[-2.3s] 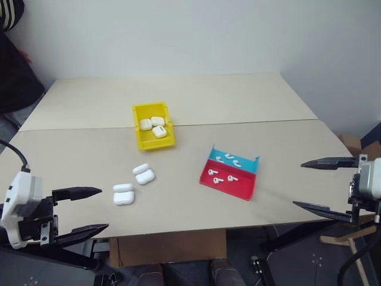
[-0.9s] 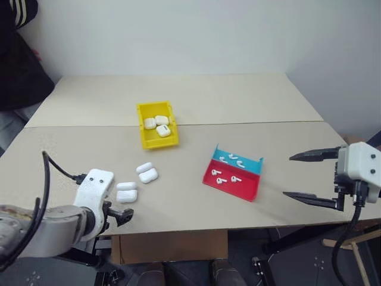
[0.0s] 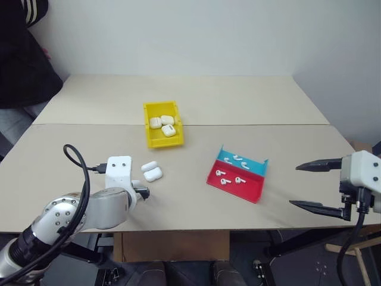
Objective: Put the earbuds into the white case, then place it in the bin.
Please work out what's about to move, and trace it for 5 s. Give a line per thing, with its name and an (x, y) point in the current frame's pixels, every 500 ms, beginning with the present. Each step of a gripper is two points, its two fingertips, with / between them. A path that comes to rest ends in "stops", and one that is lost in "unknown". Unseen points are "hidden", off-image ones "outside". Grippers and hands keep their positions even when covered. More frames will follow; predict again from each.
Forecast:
white earbud case: (132, 191) (132, 191) (133, 191) (133, 190) (117, 166) (148, 126) (157, 168) (156, 179) (154, 190) stops
left gripper: (117, 189)/(148, 193) (118, 192)/(146, 196) (120, 192)/(148, 195) (122, 192)/(145, 194) (107, 169)/(129, 173) (141, 123)/(161, 138) (150, 158)/(169, 184) (149, 167)/(167, 195) (148, 177)/(165, 206) stops
right gripper: (295, 169)/(289, 201) (296, 172)/(289, 204) (296, 174)/(289, 206) (296, 176)/(289, 208) (298, 166)/(291, 199) (283, 154)/(280, 187) (258, 160)/(261, 192) (242, 168)/(244, 189) (226, 175)/(227, 186) (220, 177)/(221, 186) (219, 178)/(219, 185)

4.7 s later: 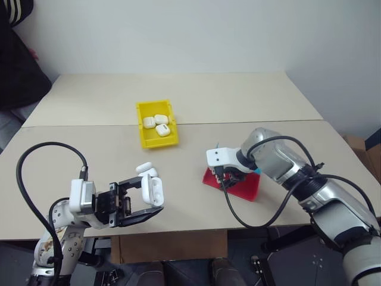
white earbud case: (152, 191) (154, 190) (153, 189) (159, 172) (183, 161) (186, 158) (187, 156) (187, 153) (187, 152) (188, 156) (188, 160)
white earbud: (221, 181) (220, 181) (220, 180) (214, 151) (210, 121) (200, 139) (198, 140) (196, 141) (194, 141) (193, 148) (192, 153)
left gripper: (147, 178)/(164, 207) (148, 178)/(165, 206) (148, 177)/(164, 205) (152, 161)/(172, 189) (176, 151)/(195, 180) (180, 148)/(198, 176) (180, 147)/(198, 174) (180, 145)/(198, 173) (180, 144)/(199, 172) (181, 147)/(199, 175) (182, 150)/(199, 179)
right gripper: (220, 178)/(220, 187) (218, 178)/(218, 184) (218, 178)/(218, 183) (214, 147)/(211, 156) (207, 116)/(204, 127) (195, 132)/(194, 146) (194, 133)/(193, 146) (193, 134)/(192, 147) (191, 133)/(190, 147) (190, 133)/(188, 154) (206, 133)/(206, 155)

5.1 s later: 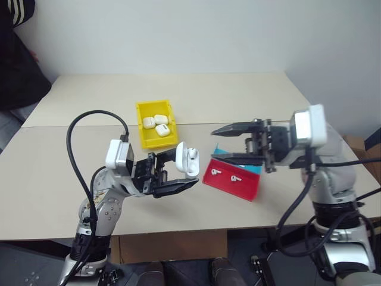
white earbud case: (188, 160) (179, 172) (170, 184) (171, 184) (173, 184) (174, 185) (174, 185) (174, 185) (175, 184) (176, 185) (177, 177)
white earbud: (192, 154) (183, 165) (175, 178) (175, 178) (176, 178) (177, 178) (178, 178) (178, 178) (179, 177) (179, 178) (181, 170)
white earbud: (240, 164) (237, 162) (238, 163) (238, 163) (237, 163) (237, 163) (237, 163) (237, 163) (237, 163) (237, 163) (244, 134)
left gripper: (182, 151)/(199, 180) (173, 160)/(188, 190) (167, 172)/(179, 202) (166, 173)/(180, 202) (168, 172)/(181, 202) (169, 173)/(183, 203) (169, 173)/(183, 203) (169, 173)/(183, 203) (170, 172)/(184, 201) (171, 172)/(185, 201) (172, 166)/(187, 195)
right gripper: (211, 133)/(211, 155) (235, 127)/(233, 140) (234, 144)/(234, 155) (236, 152)/(235, 161) (236, 156)/(235, 163) (236, 159)/(235, 164) (235, 159)/(234, 164) (235, 159)/(234, 164) (236, 160)/(235, 165) (236, 160)/(235, 165) (244, 129)/(242, 135)

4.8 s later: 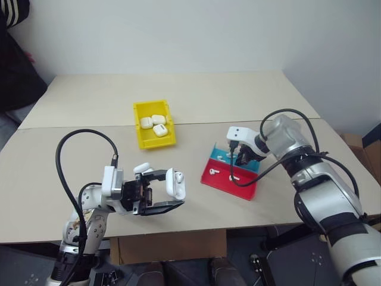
white earbud case: (176, 185) (179, 166) (180, 159) (180, 160) (182, 162) (185, 162) (188, 163) (188, 160) (189, 157) (191, 155) (195, 154)
white earbud: (179, 178) (183, 159) (185, 152) (185, 153) (187, 155) (189, 155) (191, 155) (192, 153) (193, 151) (195, 149) (198, 149)
white earbud: (238, 162) (254, 92) (254, 94) (224, 133) (203, 150) (197, 158) (193, 164) (193, 163) (194, 163) (196, 162) (199, 160)
left gripper: (171, 172)/(185, 201) (173, 156)/(190, 185) (174, 149)/(192, 178) (174, 150)/(193, 180) (176, 151)/(194, 182) (179, 151)/(197, 182) (182, 152)/(199, 182) (182, 150)/(200, 179) (183, 148)/(200, 176) (185, 147)/(202, 173) (189, 146)/(204, 171)
right gripper: (237, 159)/(236, 164) (255, 85)/(252, 90) (255, 84)/(252, 93) (222, 123)/(221, 135) (199, 141)/(199, 154) (194, 149)/(193, 162) (189, 155)/(189, 169) (198, 134)/(197, 144) (206, 114)/(205, 119) (191, 117)/(190, 120) (180, 132)/(178, 135)

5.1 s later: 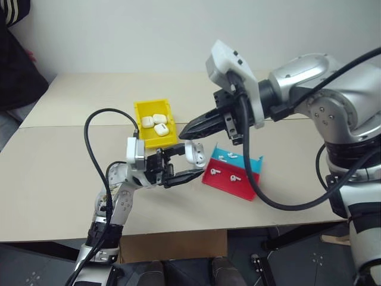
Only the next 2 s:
white earbud case: (195, 154) (197, 153) (195, 150) (172, 97) (161, 103)
left gripper: (189, 146)/(204, 170) (192, 145)/(205, 170) (190, 141)/(202, 166) (162, 96)/(184, 104) (151, 105)/(170, 109)
right gripper: (180, 134)/(179, 138) (192, 139)/(191, 142) (203, 124)/(202, 127) (236, 113)/(234, 116) (246, 123)/(245, 126)

